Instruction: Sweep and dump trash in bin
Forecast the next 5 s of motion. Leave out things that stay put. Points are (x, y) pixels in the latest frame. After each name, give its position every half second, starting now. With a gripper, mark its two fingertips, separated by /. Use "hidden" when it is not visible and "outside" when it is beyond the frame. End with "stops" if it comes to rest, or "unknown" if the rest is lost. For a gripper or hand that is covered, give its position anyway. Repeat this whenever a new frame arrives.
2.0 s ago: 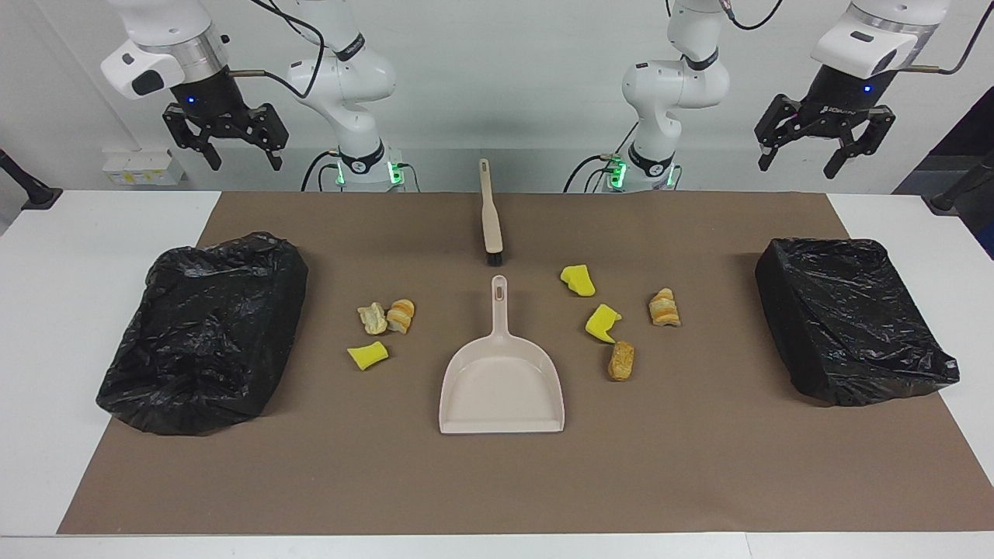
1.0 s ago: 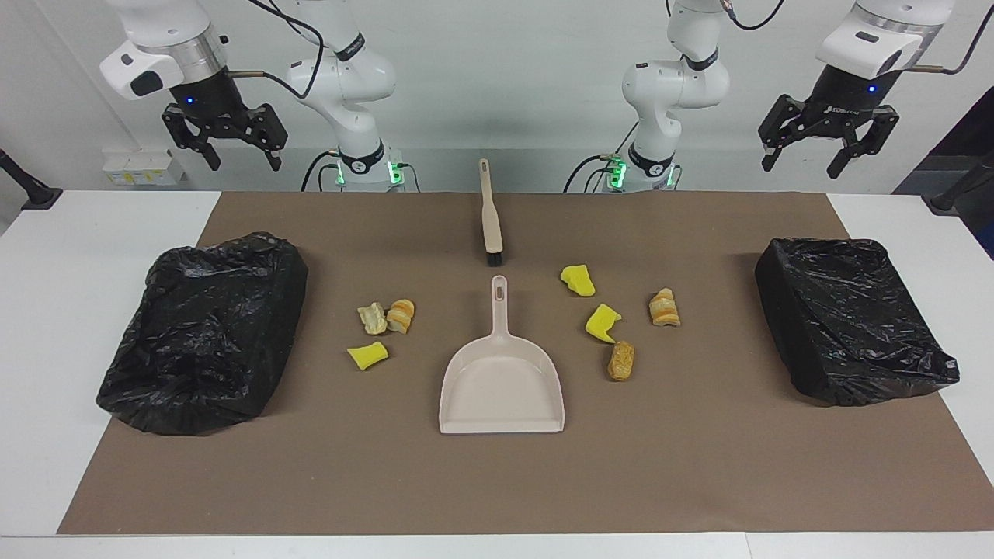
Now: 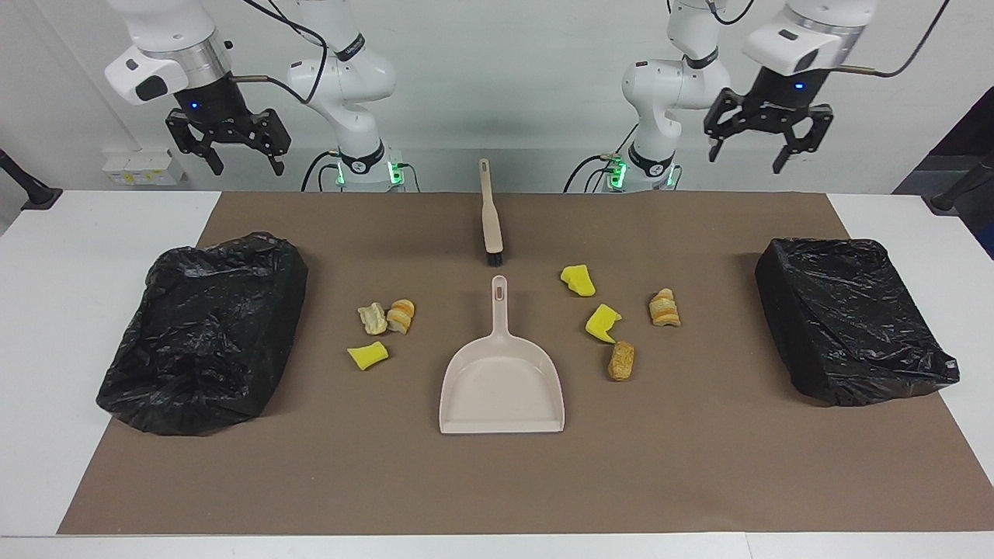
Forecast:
beige dustpan: (500, 379) (500, 379) (500, 379) (500, 379) (500, 379) (500, 379) (500, 379) (501, 379) (516, 378) (490, 350) (484, 316)
beige hand brush with black bristles: (491, 217) (491, 217) (491, 217) (491, 217) (491, 217) hidden hidden hidden (555, 243) (615, 273) (685, 292)
robot's left gripper: (686, 152)/(744, 164) (577, 137)/(627, 145) (507, 154)/(550, 158) (482, 171)/(520, 174) (473, 181)/(509, 184) (472, 189)/(498, 191) (479, 191)/(489, 192) (513, 185)/(523, 185) (551, 210)/(562, 210) (611, 237)/(623, 237) (667, 253)/(679, 251)
robot's right gripper: (224, 179)/(280, 179) (247, 213)/(303, 212) (311, 268)/(364, 271) (369, 309)/(419, 310) (431, 302)/(479, 301) (472, 305)/(516, 304) (472, 308)/(514, 307) (488, 307)/(504, 306) (486, 309)/(500, 305) (424, 279)/(438, 271) (413, 279)/(421, 268)

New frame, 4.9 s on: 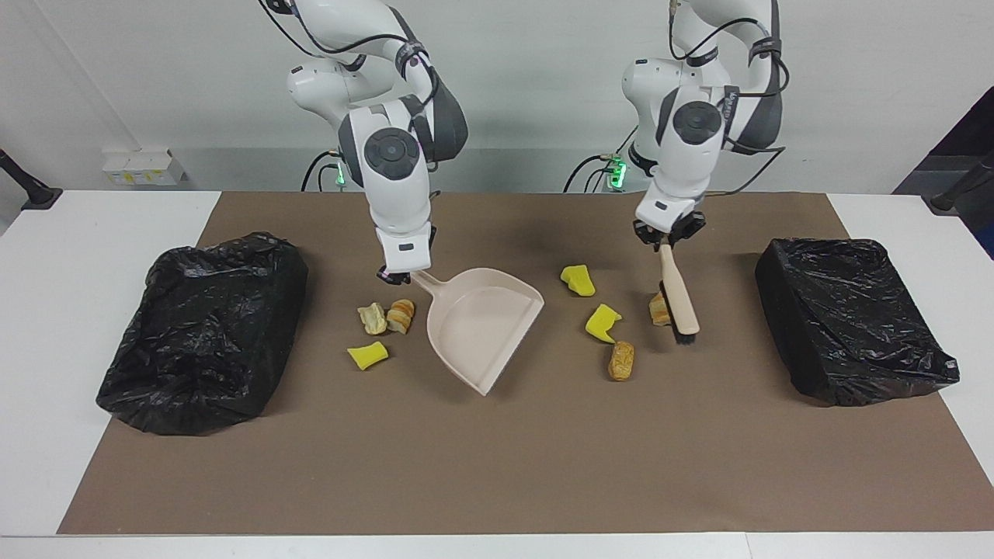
beige dustpan: (477, 321) (509, 298) (514, 298) (495, 300) (497, 301) (501, 303) (503, 304) (505, 304) (510, 308) stops
beige hand brush with black bristles: (676, 292) (711, 293) (676, 282) (626, 278) (590, 283) (554, 278) (535, 278) (600, 322) (642, 346) (609, 331) (558, 303)
yellow-green sponge piece: (578, 279) (578, 279) (576, 280) (564, 283) (560, 282) (527, 277) (502, 275) (507, 279) (514, 282) stops
yellow sponge piece: (603, 323) (603, 323) (601, 323) (592, 327) (565, 334) (554, 327) (545, 321) (545, 320) (549, 325) (550, 326) (517, 322)
striped croissant piece: (665, 307) (665, 307) (658, 307) (612, 306) (575, 309) (538, 306) (512, 304) (517, 302) (522, 304) (525, 304) (499, 299)
golden brown bread roll: (621, 360) (621, 360) (621, 360) (621, 360) (621, 360) (621, 360) (621, 360) (621, 360) (621, 360) (585, 341) (536, 318)
robot's left gripper: (656, 250)/(668, 249) (686, 253)/(697, 251) (654, 244)/(664, 242) (604, 244)/(614, 242) (566, 246)/(577, 245) (534, 234)/(544, 234) (522, 234)/(533, 236) (582, 276)/(594, 276) (649, 305)/(661, 306) (621, 291)/(632, 295) (565, 261)/(576, 265)
robot's right gripper: (407, 281)/(416, 269) (437, 274)/(443, 263) (446, 278)/(451, 267) (425, 285)/(428, 273) (430, 286)/(434, 274) (432, 286)/(436, 274) (433, 286)/(437, 274) (434, 285)/(438, 274) (440, 285)/(445, 274) stops

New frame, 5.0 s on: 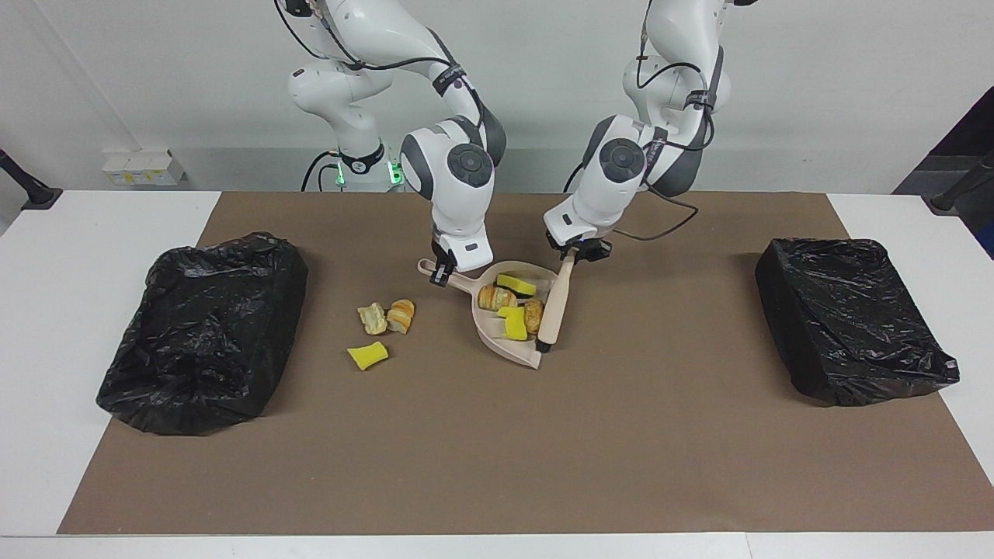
beige dustpan: (511, 309) (507, 309) (505, 311) (467, 319) (380, 319) (251, 298) (184, 286) (173, 286) (159, 282) (146, 277) (148, 258)
beige hand brush with black bristles: (554, 301) (572, 297) (587, 290) (572, 274) (548, 253) (526, 233) (518, 222) stops
yellow-green sponge piece: (516, 286) (511, 286) (509, 287) (477, 294) (398, 293) (276, 273) (208, 263) (203, 266) (226, 268) (237, 269) (247, 270)
yellow sponge piece: (514, 321) (511, 324) (509, 326) (470, 336) (380, 338) (245, 318) (182, 308) (192, 311) (203, 312) (206, 313) (218, 319)
striped croissant piece: (497, 298) (493, 300) (491, 301) (454, 307) (369, 305) (241, 286) (173, 276) (174, 280) (203, 281) (217, 282) (231, 290)
golden brown bread roll: (533, 317) (534, 320) (531, 321) (496, 331) (408, 333) (277, 311) (215, 302) (234, 312) (247, 317) stops
robot's left gripper: (563, 259)/(573, 263) (567, 253)/(579, 255) (577, 244)/(589, 245) (562, 236)/(573, 236) (538, 219)/(549, 219) (510, 201)/(520, 201) (503, 191)/(513, 191) (505, 193)/(515, 192) (495, 195)/(529, 193) (530, 211)/(572, 214) (613, 204)/(665, 212)
robot's right gripper: (441, 285)/(446, 274) (438, 286)/(443, 275) (436, 290)/(441, 279) (418, 293)/(425, 282) (310, 283)/(321, 271) (156, 265)/(170, 254) (78, 253)/(91, 241) (71, 264)/(79, 250) (52, 258)/(59, 243) (32, 247)/(39, 232) (36, 227)/(44, 212)

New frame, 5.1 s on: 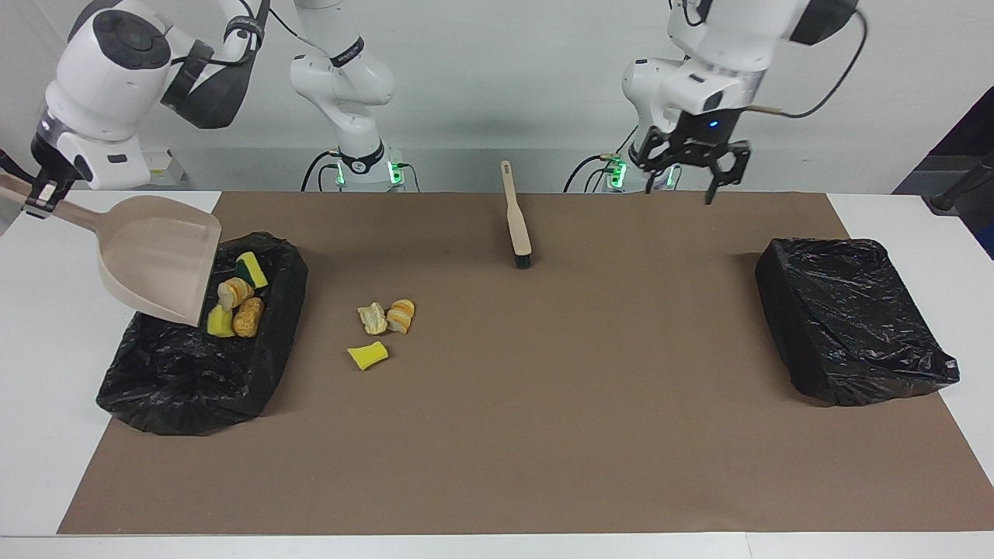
beige dustpan: (149, 253) (208, 265) (322, 299) (397, 333) (459, 361) (526, 377) (541, 378) stops
robot's left gripper: (641, 195)/(696, 204) (721, 160)/(783, 170) (739, 172)/(802, 182) (740, 162)/(804, 172) (740, 161)/(803, 171) (739, 160)/(802, 170) (738, 160)/(801, 170) (736, 168)/(800, 178) (666, 217)/(725, 229) (578, 276)/(629, 286) (531, 306)/(577, 313)
robot's right gripper: (36, 216)/(45, 201) (105, 214)/(117, 202) (235, 236)/(252, 228) (399, 276)/(415, 273) (489, 299)/(504, 298) (519, 307)/(534, 306) (524, 307)/(538, 306) (505, 282)/(544, 279) (503, 213)/(543, 208) (493, 194)/(528, 185) (492, 196)/(525, 186)

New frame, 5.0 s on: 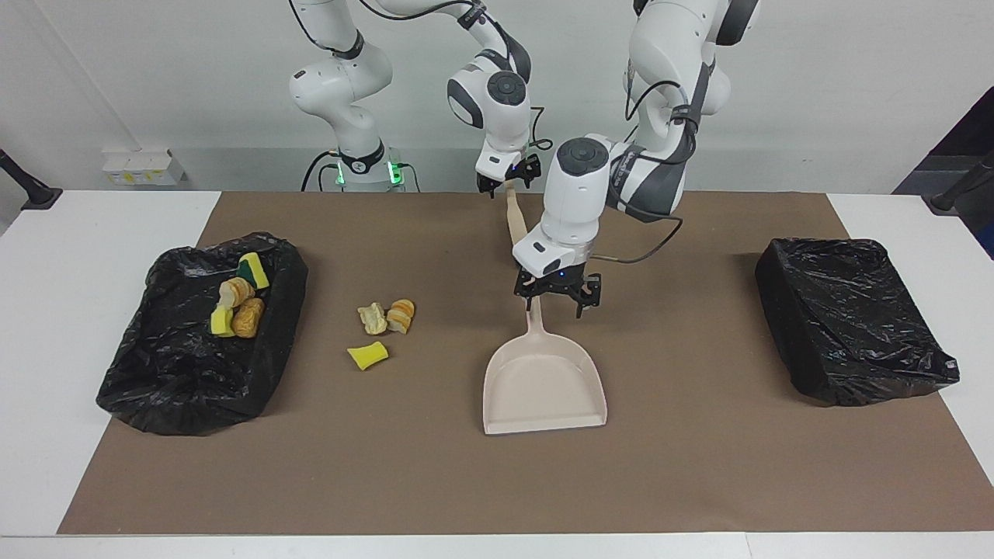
beige dustpan: (542, 379) (542, 379) (541, 379) (527, 379) (525, 367) (523, 336) (513, 326) stops
beige hand brush with black bristles: (517, 219) (517, 219) (508, 219) (449, 228) (399, 251) (349, 292) (370, 298) (390, 294) (460, 272) (444, 265) (427, 296)
yellow sponge piece: (368, 356) (368, 356) (368, 356) (368, 356) (368, 356) (369, 356) (375, 357) (393, 354) (460, 342) stops
pale bread piece: (373, 318) (373, 318) (373, 318) (373, 318) (373, 318) (374, 318) (381, 318) (400, 316) (473, 303) (468, 298) (459, 297)
orange-crusted bread piece: (401, 315) (401, 315) (401, 315) (401, 315) (401, 315) (401, 315) (404, 313) (416, 308) (465, 286) (477, 272) (473, 275)
robot's left gripper: (530, 308)/(576, 315) (515, 316)/(558, 322) (520, 319)/(546, 324) (531, 319)/(546, 322) (566, 303)/(578, 312) (565, 299)/(572, 310) stops
robot's right gripper: (492, 196)/(525, 187) (506, 198)/(516, 195) (497, 193)/(507, 190) (413, 200)/(424, 198) (339, 235)/(351, 235) (341, 257)/(353, 256) (377, 262)/(388, 260) (448, 250)/(458, 247) (469, 218)/(480, 215) (412, 248)/(425, 245) (416, 283)/(428, 279)

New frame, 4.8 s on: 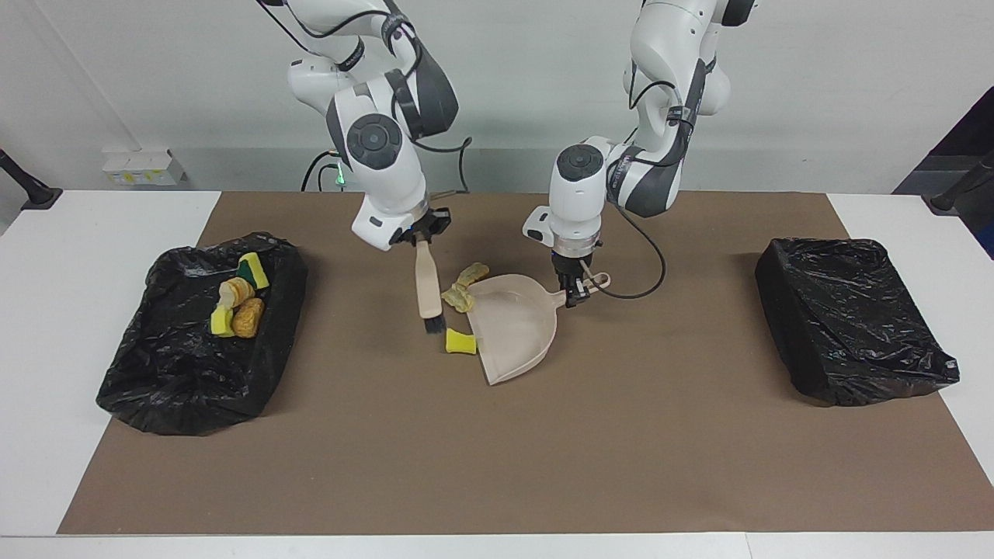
beige dustpan: (516, 323) (516, 323) (519, 323) (524, 324) (548, 312) (552, 301) (547, 297) (547, 302) stops
beige hand brush with black bristles: (427, 281) (433, 315) (499, 295) (483, 277) (448, 265) (474, 258) (515, 250) (508, 242) (403, 304) (436, 303) (516, 276)
yellow sponge piece: (460, 342) (464, 340) (518, 319) (503, 306) (454, 320) (444, 323) (444, 323) (444, 323) (444, 323) (471, 311) (537, 283)
pale bread piece: (458, 297) (461, 296) (471, 296) (465, 301) (476, 300) (492, 301) (529, 304) (534, 308) (537, 316) (541, 316) (548, 315)
orange-crusted bread piece: (472, 275) (474, 276) (478, 277) (474, 282) (478, 279) (495, 278) (555, 288) (559, 290) stops
robot's left gripper: (564, 296)/(569, 307) (567, 297)/(572, 308) (567, 297)/(573, 308) (582, 303)/(587, 315) (602, 298)/(604, 311) (603, 286)/(605, 298) (597, 279)/(600, 291) stops
robot's right gripper: (403, 277)/(415, 274) (443, 282)/(453, 278) (489, 256)/(500, 253) (443, 219)/(454, 217) (431, 225)/(441, 224) (466, 227)/(476, 225) (514, 219)/(524, 217) (465, 212)/(476, 210) (383, 274)/(395, 272) (451, 263)/(462, 260) (503, 241)/(513, 238)

